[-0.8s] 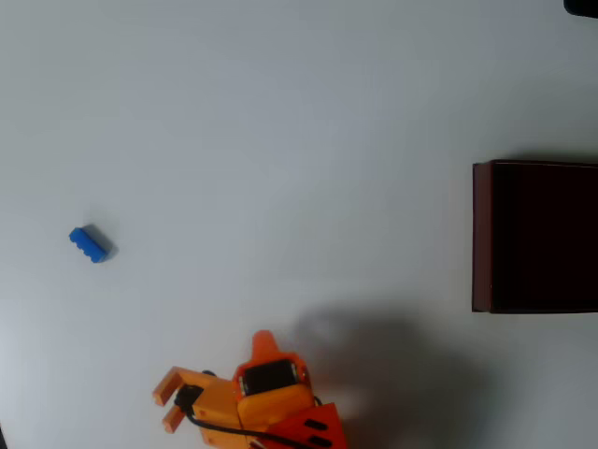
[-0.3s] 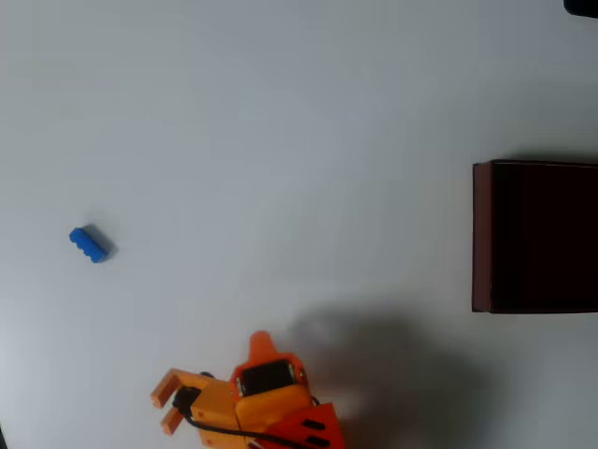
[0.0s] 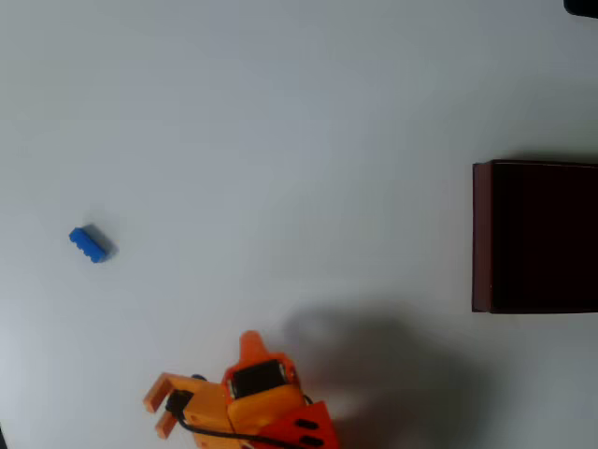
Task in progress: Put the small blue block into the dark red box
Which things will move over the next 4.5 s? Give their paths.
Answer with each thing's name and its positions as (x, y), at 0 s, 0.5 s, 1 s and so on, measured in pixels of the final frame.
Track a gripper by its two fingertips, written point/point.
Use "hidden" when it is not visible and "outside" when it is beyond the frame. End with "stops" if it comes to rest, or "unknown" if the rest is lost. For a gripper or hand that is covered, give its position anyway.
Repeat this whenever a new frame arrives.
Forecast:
small blue block: (88, 245) (88, 245) (88, 245) hidden hidden hidden hidden (385, 286) (491, 257) hidden
gripper: (254, 343)/(254, 343) (197, 332)/(212, 303) (96, 317)/(124, 287) (77, 273)/(103, 245) (80, 261)/(108, 233) (81, 256)/(87, 252) (143, 257)/(148, 251) (407, 292)/(414, 290) (521, 270)/(527, 267) (524, 288)/(555, 272)

